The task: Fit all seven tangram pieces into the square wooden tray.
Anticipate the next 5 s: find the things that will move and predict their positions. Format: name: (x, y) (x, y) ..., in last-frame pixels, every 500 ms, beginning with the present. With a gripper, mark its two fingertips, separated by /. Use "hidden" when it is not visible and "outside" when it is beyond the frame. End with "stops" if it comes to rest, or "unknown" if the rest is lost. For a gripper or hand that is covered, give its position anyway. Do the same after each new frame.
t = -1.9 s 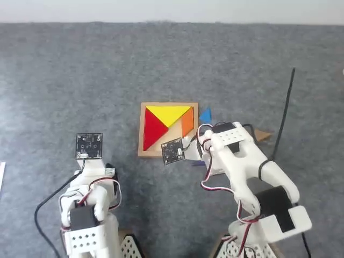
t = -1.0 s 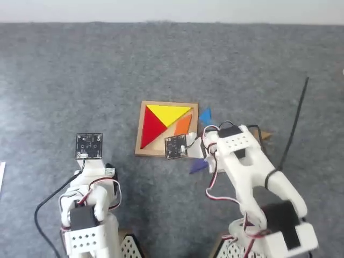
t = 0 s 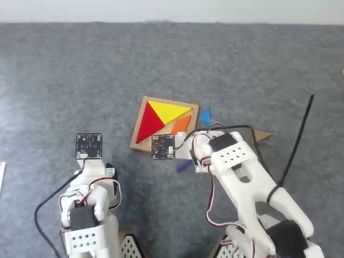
purple triangle: (188, 163) (188, 165) (188, 166) (189, 167) hidden hidden hidden hidden hidden (191, 172) hidden
right gripper: (196, 164)/(196, 153) (196, 168)/(195, 155) (197, 171)/(194, 157) (196, 174)/(193, 158) (195, 175)/(193, 159) (195, 177)/(191, 161) (195, 178)/(190, 164) (196, 178)/(190, 166) (196, 178)/(190, 166) (191, 168)/(184, 156) (179, 152)/(178, 141)

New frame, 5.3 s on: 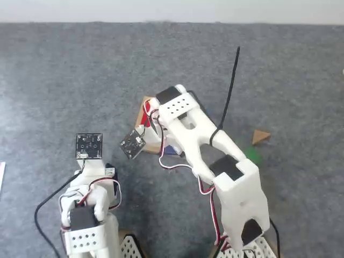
right gripper: (173, 150)/(180, 140) (172, 147)/(177, 137) (172, 144)/(175, 134) (172, 147)/(174, 137) (170, 143)/(173, 134) (173, 133)/(178, 127) (181, 125)/(185, 120) (184, 122)/(188, 118) (176, 138)/(179, 133) (172, 151)/(175, 145) (175, 148)/(177, 142)

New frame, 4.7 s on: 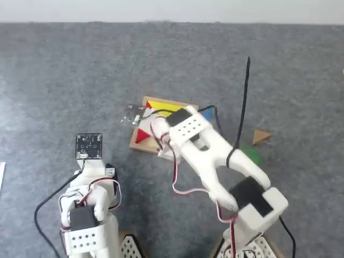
square wooden tray: (165, 127) (165, 127) (165, 127) (165, 127) (165, 127) (168, 132) (168, 132) (170, 132) (172, 131) stops
large red triangle: (149, 124) (149, 124) (149, 124) (149, 124) (149, 124) (151, 132) (151, 132) (153, 132) (155, 131) stops
purple triangle: hidden (176, 145) (176, 145) (176, 145) (176, 145) (184, 147) (184, 147) (187, 146) (189, 145) stops
right gripper: (173, 152)/(175, 146) (177, 145)/(179, 140) (168, 144)/(170, 138) (175, 144)/(178, 138) (166, 142)/(168, 137) (173, 146)/(175, 141) (171, 137)/(175, 132) (184, 131)/(188, 127) (196, 125)/(201, 121) (223, 123)/(227, 120) (253, 136)/(259, 133)

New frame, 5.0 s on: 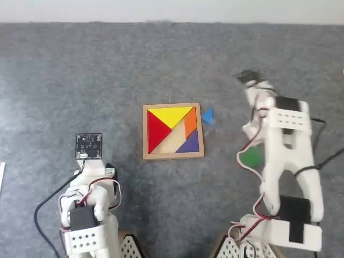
small brown triangle: hidden (260, 137) (260, 137) (260, 137) (259, 136) (258, 135) (257, 135) (257, 135) (250, 139) (244, 142) (243, 142)
right gripper: (253, 136)/(259, 133) (256, 132)/(263, 134) (255, 132)/(264, 139) (256, 131)/(265, 141) (256, 130)/(264, 140) (254, 130)/(263, 139) (254, 130)/(262, 139) (255, 130)/(263, 139) (247, 134)/(256, 142) (239, 135)/(249, 143) (236, 136)/(247, 144)

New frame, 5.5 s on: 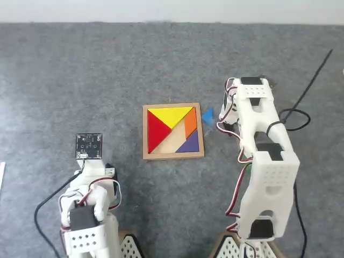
small brown triangle: (243, 142) (238, 139) (232, 136) (225, 133) (189, 134) hidden hidden (159, 134) (158, 134) (157, 138) (157, 139)
right gripper: (237, 136)/(248, 144) (234, 133)/(243, 141) (227, 130)/(237, 138) (220, 127)/(231, 135) (184, 129)/(195, 136) (158, 130)/(168, 137) (156, 129)/(166, 134) (162, 125)/(171, 124) (156, 128)/(166, 126) (155, 134)/(165, 132) (155, 134)/(165, 132)

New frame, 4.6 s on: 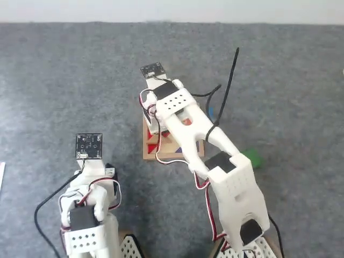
small brown triangle: (157, 139) (157, 139) (156, 140) (158, 143) (160, 147) stops
right gripper: (155, 135)/(165, 133) (155, 134)/(165, 131) (150, 138)/(159, 134) (152, 141)/(160, 136) (160, 144)/(168, 139) (177, 142)/(187, 140) (194, 140)/(205, 141) (220, 149)/(232, 151) (236, 162)/(250, 158) (241, 165)/(255, 157) (243, 164)/(257, 154)

